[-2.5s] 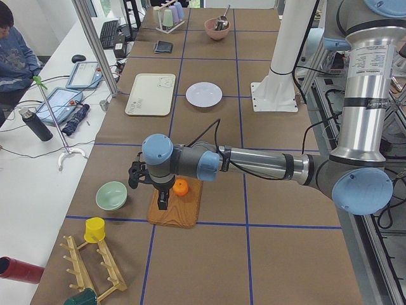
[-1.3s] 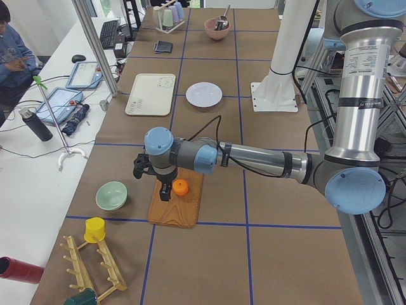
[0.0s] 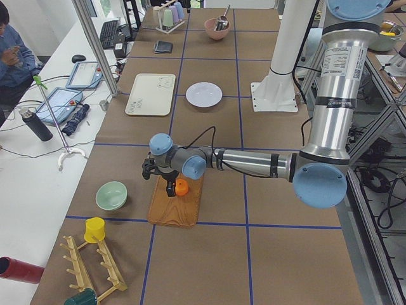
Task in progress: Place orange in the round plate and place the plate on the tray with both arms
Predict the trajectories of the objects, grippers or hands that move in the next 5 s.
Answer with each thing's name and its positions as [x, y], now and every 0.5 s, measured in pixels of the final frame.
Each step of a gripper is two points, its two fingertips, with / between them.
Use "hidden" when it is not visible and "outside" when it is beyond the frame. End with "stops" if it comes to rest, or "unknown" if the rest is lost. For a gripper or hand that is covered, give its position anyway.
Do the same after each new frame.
orange: [181, 187] [181, 187] [181, 187] [177, 173] [174, 158] [178, 133] [189, 112] [201, 90] [202, 92] stops
robot's left gripper: [174, 194]/[176, 177] [175, 197]/[177, 180] [178, 195]/[180, 178] [179, 196]/[180, 181] [173, 173]/[172, 161] [182, 127]/[179, 117] [191, 98]/[188, 90] [202, 96]/[199, 88] [205, 98]/[202, 90] [204, 98]/[201, 91] [204, 97]/[200, 87]
robot's right gripper: [189, 13]/[186, 9] [190, 14]/[186, 9] [190, 14]/[186, 9] [190, 14]/[186, 10] [189, 14]/[186, 10] [189, 14]/[185, 10] [190, 17]/[186, 13] [190, 20]/[187, 16] [191, 22]/[189, 19] [192, 23]/[189, 20] [191, 28]/[190, 25]

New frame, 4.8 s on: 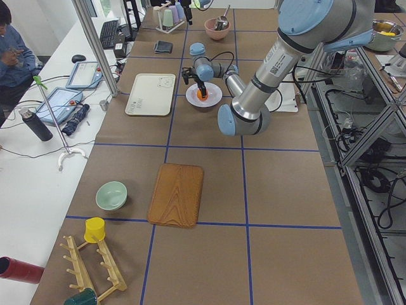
orange: [202, 95] [202, 95] [202, 95] [202, 95] [202, 95] [202, 95] [202, 95] [202, 95] [201, 96] [198, 96] [189, 93]
round white plate: [204, 95] [204, 95] [204, 95] [204, 95] [204, 95] [204, 95] [204, 95] [203, 95] [202, 97] [200, 97] [192, 92]
robot's left gripper: [204, 99]/[201, 89] [200, 95]/[196, 84] [192, 99]/[188, 87] [184, 107]/[182, 95] stops
robot's right gripper: [192, 25]/[189, 22] [192, 37]/[191, 34] [198, 52]/[198, 50] [200, 68]/[202, 68] [203, 76]/[207, 79] [207, 79]/[211, 83] [206, 81]/[210, 85] [204, 83]/[208, 87] [204, 86]/[208, 89] [205, 87]/[206, 88] [201, 81]/[201, 81]

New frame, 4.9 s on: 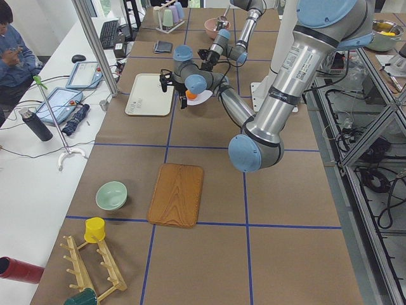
orange: [191, 94] [176, 86] [166, 87] [156, 89] [150, 91] stops
round white plate: [194, 93] [180, 86] [170, 87] [160, 90] [154, 92] stops
robot's left gripper: [183, 109]/[180, 96] [183, 108]/[180, 95] [185, 109]/[182, 96] [187, 110]/[184, 96] [186, 109]/[183, 95] [185, 109]/[182, 95] [183, 118]/[180, 104] [174, 141]/[176, 125] [168, 164]/[174, 148] [171, 179]/[178, 162] [176, 180]/[183, 163]
robot's right gripper: [202, 82]/[202, 82] [191, 74]/[192, 75] [172, 80]/[172, 80] [164, 84]/[166, 85] [160, 72]/[166, 77] [165, 59]/[173, 66] [165, 40]/[173, 45] [167, 27]/[171, 27] [170, 18]/[170, 14] [179, 9]/[177, 4] [188, 6]/[186, 0]

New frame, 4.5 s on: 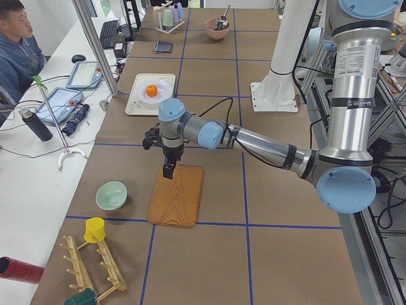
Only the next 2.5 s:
robot's left gripper: [171, 179]/[178, 162] [176, 180]/[183, 163] [180, 186]/[187, 167] [181, 193]/[187, 174] [180, 200]/[185, 181] [177, 200]/[180, 180]
robot's right gripper: [179, 9]/[177, 4] [188, 6]/[186, 0] [191, 9]/[189, 3] stops

